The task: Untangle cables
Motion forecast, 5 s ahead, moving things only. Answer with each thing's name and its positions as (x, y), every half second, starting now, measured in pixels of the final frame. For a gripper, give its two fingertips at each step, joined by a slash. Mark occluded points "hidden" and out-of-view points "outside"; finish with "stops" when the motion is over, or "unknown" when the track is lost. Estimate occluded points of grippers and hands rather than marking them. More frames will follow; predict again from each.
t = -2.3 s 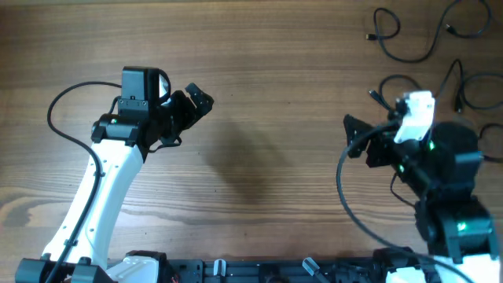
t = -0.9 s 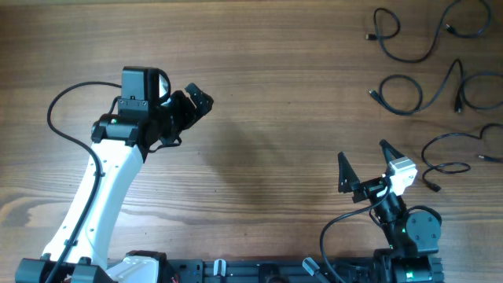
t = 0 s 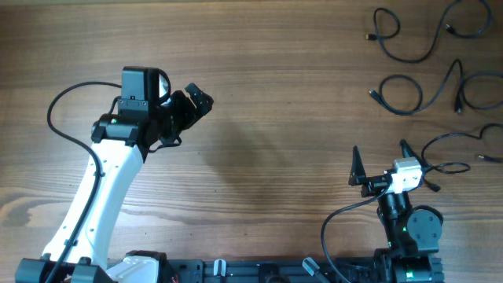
robot's left gripper: (184, 124)/(212, 101) (184, 124)/(212, 101) (184, 124)/(212, 101) (184, 124)/(212, 101) (184, 124)/(212, 101) (182, 124)/(209, 101) (165, 143)/(196, 120) (164, 152)/(199, 141) (158, 164)/(196, 165) stops

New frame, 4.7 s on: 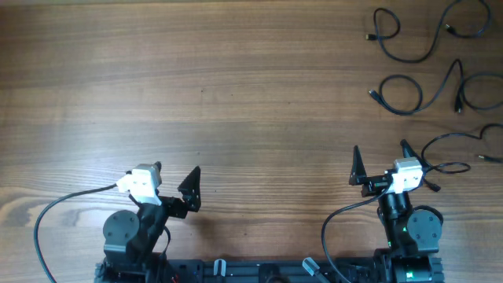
robot's left gripper: (161, 163)/(197, 167) (160, 157)/(196, 162) (151, 143)/(189, 150) (145, 150)/(184, 151) (140, 149)/(181, 151) (133, 150)/(175, 150) stops

